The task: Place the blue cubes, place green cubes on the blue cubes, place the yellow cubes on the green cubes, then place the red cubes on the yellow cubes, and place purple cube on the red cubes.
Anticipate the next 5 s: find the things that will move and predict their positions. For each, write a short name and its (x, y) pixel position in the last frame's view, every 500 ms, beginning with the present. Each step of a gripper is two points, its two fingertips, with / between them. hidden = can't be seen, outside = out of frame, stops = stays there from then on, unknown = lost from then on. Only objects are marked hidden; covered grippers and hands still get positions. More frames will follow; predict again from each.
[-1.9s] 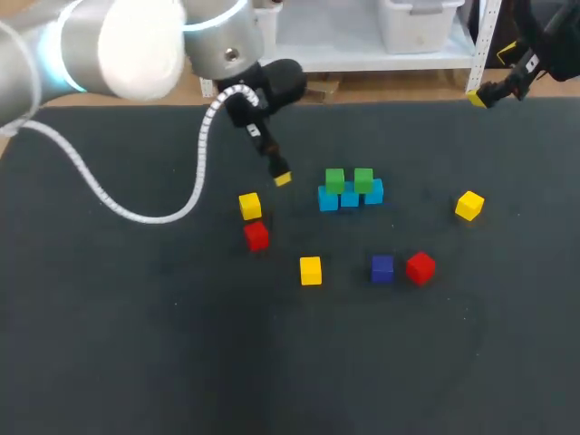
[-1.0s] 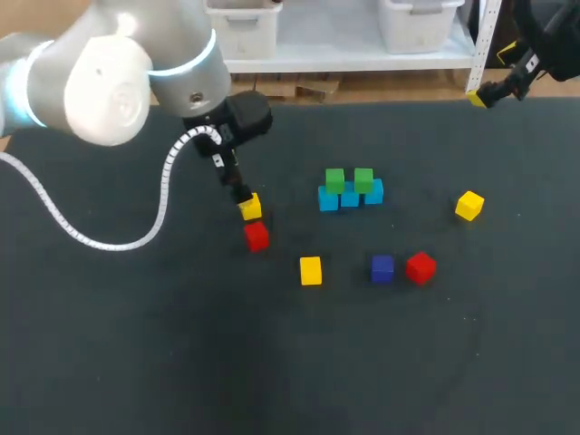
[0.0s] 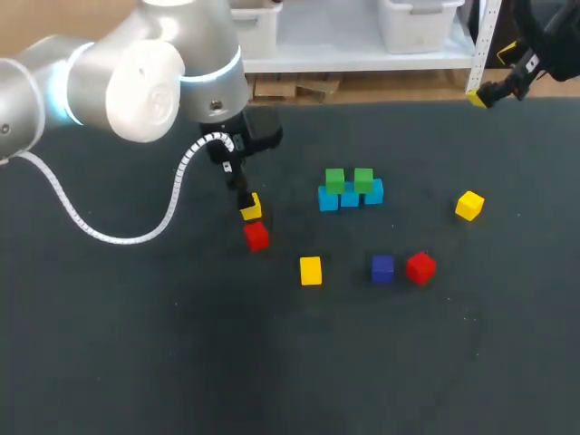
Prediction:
yellow cube: (250, 206) (252, 192) (249, 189) (247, 199) (247, 197) (250, 186) (252, 185) (253, 194) (253, 194) (258, 181) (267, 159)
robot's left gripper: (238, 178)/(247, 210) (244, 181)/(248, 193) (242, 176)/(246, 188) (241, 176)/(249, 202) (237, 177)/(246, 204) (243, 177)/(246, 188) (243, 172)/(247, 183) (239, 178)/(250, 199) (238, 168)/(255, 198) (248, 175)/(255, 190) (262, 152)/(264, 163)

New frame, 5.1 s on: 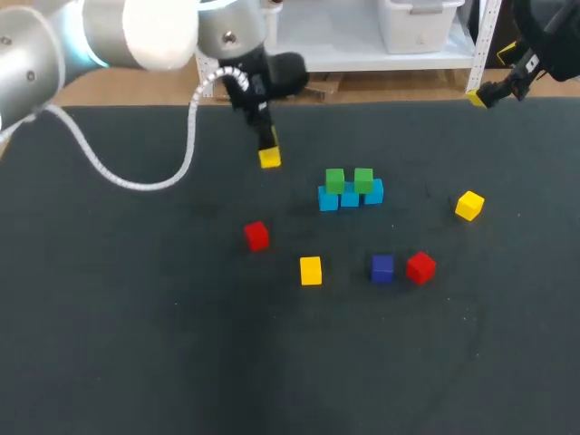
yellow cube: (269, 155) (302, 157) (335, 159) (345, 160) (347, 161) (347, 165) (339, 157) (328, 140) stops
robot's left gripper: (271, 142)/(273, 154) (315, 141)/(314, 154) (344, 147)/(344, 160) (348, 147)/(349, 160) (351, 150)/(352, 162) (350, 151)/(351, 163) (352, 145)/(354, 171) (335, 129)/(342, 161) (320, 123)/(318, 160) (316, 111)/(319, 147) (291, 92)/(311, 122)

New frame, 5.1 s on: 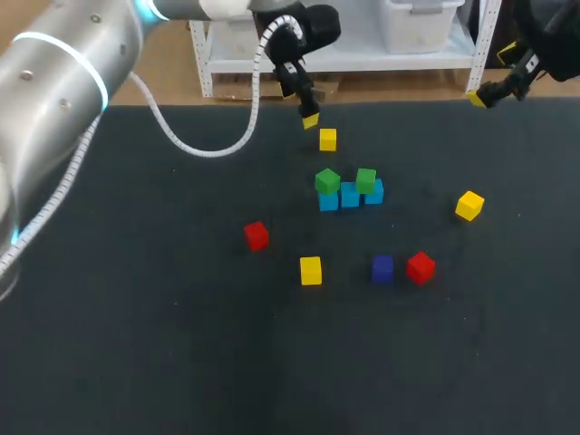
robot's left gripper: (290, 95)/(309, 123) (306, 125)/(326, 152) (314, 163)/(333, 194) (312, 163)/(334, 199) (312, 166)/(336, 200) (315, 166)/(335, 192) (324, 174)/(332, 185) (328, 168)/(333, 180) (330, 171)/(333, 184) stops

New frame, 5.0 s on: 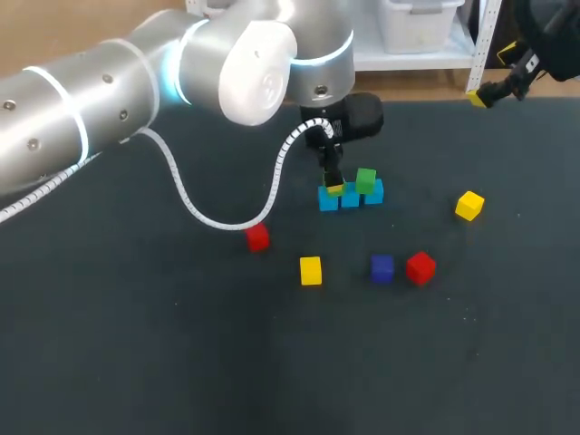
robot's left gripper: (332, 170)/(335, 187) (327, 161)/(334, 190) (330, 169)/(333, 181) (331, 170)/(333, 182) (330, 165)/(335, 191) (337, 155)/(341, 193) (362, 155)/(361, 192) (366, 157)/(365, 192) (364, 166)/(365, 183) (364, 167)/(365, 178) (364, 167)/(364, 178)

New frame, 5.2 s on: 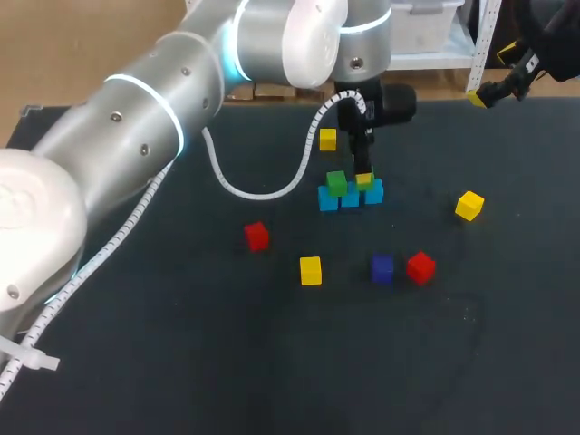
robot's left gripper: (363, 168)/(364, 179) (362, 167)/(364, 178) (361, 167)/(363, 178) (361, 167)/(364, 178) (361, 168)/(363, 179) (360, 168)/(363, 181) (359, 152)/(369, 184) (333, 122)/(340, 156) (331, 124)/(330, 159) (325, 120)/(326, 157) (324, 118)/(325, 156)

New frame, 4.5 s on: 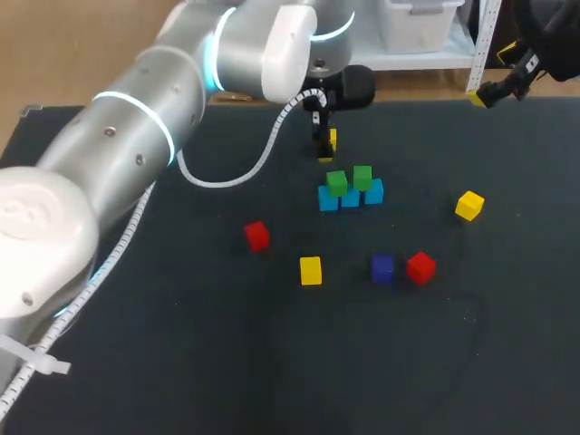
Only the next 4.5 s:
yellow cube: (328, 140) (328, 140) (328, 140) (325, 135) (321, 129) (317, 124) (317, 120) (326, 131) (337, 145) (348, 159)
robot's left gripper: (325, 120)/(326, 157) (324, 118)/(325, 156) (322, 114)/(324, 153) (322, 119)/(323, 137) (320, 117)/(321, 130) (303, 112)/(304, 125) (302, 107)/(305, 119) (321, 125)/(323, 135) (339, 139)/(341, 149) (335, 148)/(338, 159)

